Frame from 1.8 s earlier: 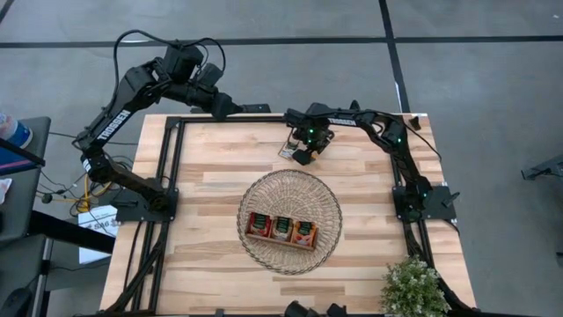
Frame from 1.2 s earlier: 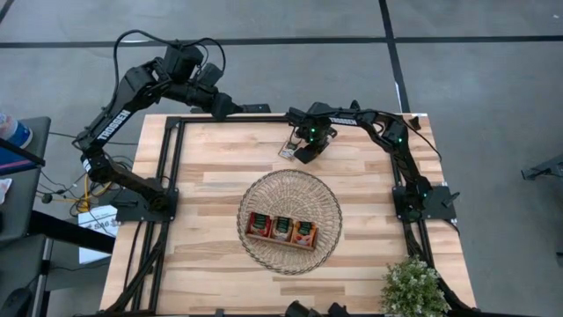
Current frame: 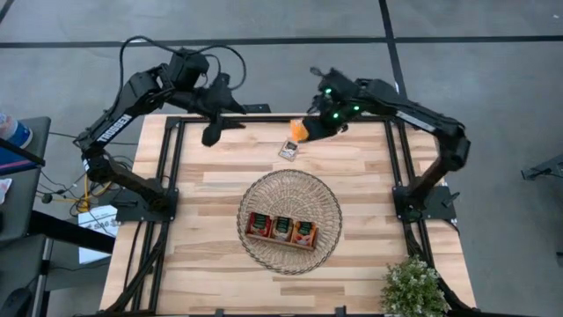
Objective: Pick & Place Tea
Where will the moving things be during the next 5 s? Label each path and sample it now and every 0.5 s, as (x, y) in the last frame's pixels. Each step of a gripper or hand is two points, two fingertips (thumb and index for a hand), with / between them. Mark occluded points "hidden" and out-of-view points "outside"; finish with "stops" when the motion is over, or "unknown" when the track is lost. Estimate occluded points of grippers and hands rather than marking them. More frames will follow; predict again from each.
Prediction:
orange tea packet: (299, 130) (281, 122) (278, 116) (279, 116) (279, 116) (279, 116) (278, 117) hidden (279, 149) (281, 154) (289, 157)
robot's left gripper: (246, 114)/(245, 126) (267, 116)/(263, 130) (267, 113)/(264, 126) (269, 114)/(266, 127) (274, 117)/(271, 130) (275, 121)/(274, 126) (274, 122)/(274, 122) (270, 123)/(270, 123) (273, 140)/(273, 140) (276, 149)/(276, 149) (284, 152)/(284, 152)
robot's right gripper: (308, 141)/(308, 141) (286, 136)/(286, 136) (282, 132)/(282, 132) (283, 129)/(283, 129) (282, 131)/(282, 131) (282, 131)/(282, 131) (280, 129)/(280, 129) (285, 127)/(285, 129) (292, 139)/(292, 130) (290, 149)/(292, 137) (294, 155)/(296, 143)

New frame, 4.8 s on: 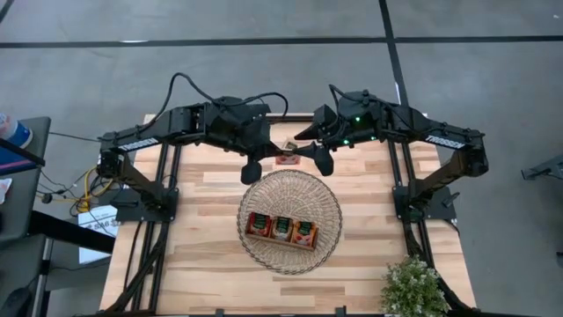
orange tea packet: (288, 157) (290, 158) (292, 159) (294, 161) (295, 164) (298, 167) (306, 168) (312, 180) (307, 216) (306, 224) (305, 232)
robot's left gripper: (282, 153)/(282, 153) (286, 152)/(286, 152) (288, 155)/(288, 155) (289, 157)/(289, 157) (289, 157)/(289, 157) (291, 156)/(291, 161) (294, 158)/(294, 163) (272, 147)/(273, 151) (260, 144)/(261, 147) (262, 153)/(262, 156) (259, 153)/(259, 156)
robot's right gripper: (292, 152)/(294, 140) (294, 160)/(296, 148) (292, 162)/(293, 150) (296, 161)/(296, 157) (295, 161)/(295, 161) (299, 161)/(299, 161) (306, 165)/(306, 165) (313, 177)/(313, 177) (307, 211)/(307, 211) (298, 233)/(298, 233) (301, 232)/(301, 232)

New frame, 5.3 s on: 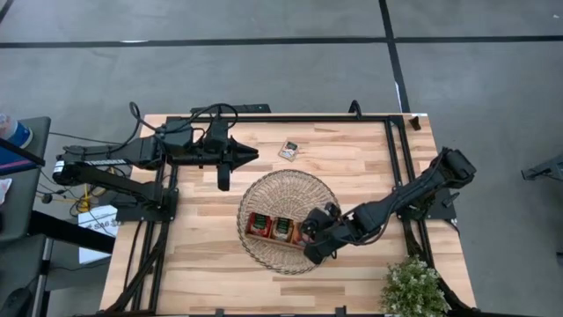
robot's left gripper: (258, 152)/(259, 155) (259, 152)/(259, 155) (259, 152)/(259, 155) (258, 152)/(259, 155) (252, 147)/(253, 150) (240, 144)/(240, 147) (239, 146)/(240, 149) (232, 140)/(234, 143) (252, 136)/(259, 141) (274, 135)/(284, 141) (284, 145)/(294, 148)
robot's right gripper: (305, 232)/(305, 232) (304, 234)/(304, 234) (303, 230)/(303, 230) (303, 236)/(305, 230) (304, 172)/(312, 164) (286, 147)/(296, 141) (287, 156)/(297, 150) (284, 146)/(292, 136) (292, 132)/(303, 121) (297, 145)/(308, 133) (296, 149)/(307, 136)

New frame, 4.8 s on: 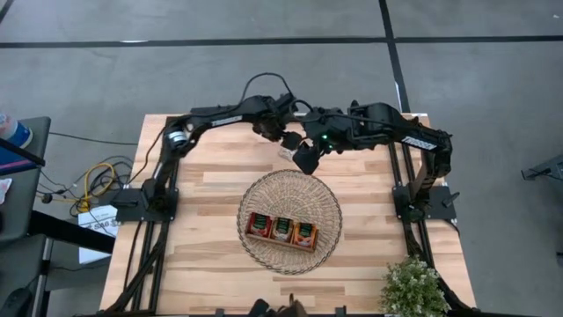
hand on the left: outside outside outside outside outside outside (267, 314)/(274, 308) (256, 313)/(262, 304) (249, 311)/(256, 300) (244, 309)/(252, 297) (256, 303)/(259, 292)
robot's left gripper: (279, 141)/(289, 146) (282, 142)/(292, 143) (287, 141)/(297, 139) (298, 149)/(304, 146) (303, 144)/(303, 144) (290, 139)/(290, 139) (287, 147)/(287, 147) (284, 151)/(284, 151) (279, 136)/(279, 136) (271, 121)/(271, 121) (271, 138)/(271, 138)
robot's right gripper: (297, 147)/(307, 135) (296, 152)/(306, 139) (295, 152)/(305, 139) (295, 156)/(305, 143) (296, 163)/(306, 149) (309, 163)/(318, 148) (312, 160)/(320, 145) (310, 161)/(318, 147) (316, 156)/(325, 141) (319, 152)/(329, 137) (319, 157)/(328, 141)

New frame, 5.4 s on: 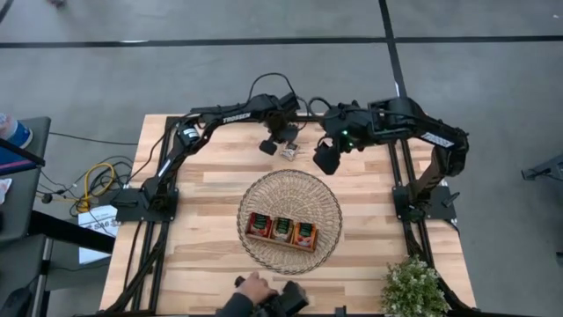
beige tea packet: (289, 151) (289, 151) (286, 148) (270, 148) (255, 149) (251, 148) (251, 148) (251, 148) hidden hidden hidden
hand on the left: (275, 293)/(267, 282) (270, 290)/(265, 280) (264, 287)/(260, 278) (244, 297)/(244, 288) (217, 309)/(222, 299) (201, 313)/(208, 304) outside outside outside outside outside
robot's left gripper: (284, 143)/(284, 143) (285, 146)/(285, 146) (282, 149)/(282, 149) (268, 147)/(268, 147) (244, 151)/(244, 151) (247, 138)/(247, 138) (250, 130)/(251, 131) (248, 137)/(255, 144) (245, 144)/(252, 151) (245, 151)/(252, 158) (248, 153)/(249, 154)
robot's right gripper: (315, 151)/(325, 137) (314, 146)/(324, 134) (314, 147)/(323, 135) (312, 148)/(321, 136) (311, 149)/(320, 137) (311, 151)/(320, 138) (301, 138)/(309, 124) (305, 140)/(313, 126) (305, 136)/(313, 123) stops

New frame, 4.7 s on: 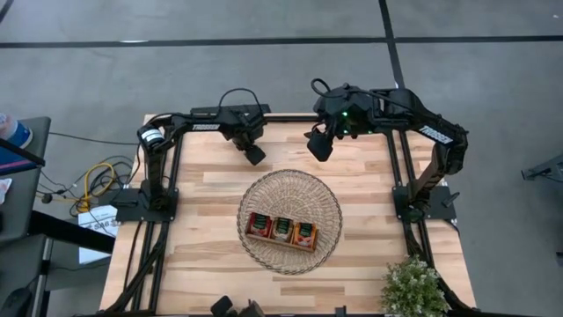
beige tea packet: hidden hidden hidden (257, 122) (258, 122) (259, 122) (259, 122) (260, 114) (261, 107) (275, 99) (327, 114)
robot's left gripper: (246, 151)/(251, 157) (246, 148)/(246, 148) (246, 123)/(247, 123) (256, 126)/(257, 127) (256, 127)/(256, 128) (258, 125)/(258, 125) (259, 124)/(259, 124) (259, 123)/(259, 124) (255, 120)/(260, 126) (253, 123)/(261, 132) (243, 118)/(251, 127)
robot's right gripper: (305, 135)/(314, 121) (307, 134)/(315, 120) (313, 119)/(323, 106) (286, 110)/(294, 103) (267, 116)/(273, 112) (258, 116)/(265, 112) (259, 115)/(264, 113) (260, 114)/(260, 114) (257, 106)/(257, 106) (268, 83)/(268, 83) (325, 101)/(325, 101)

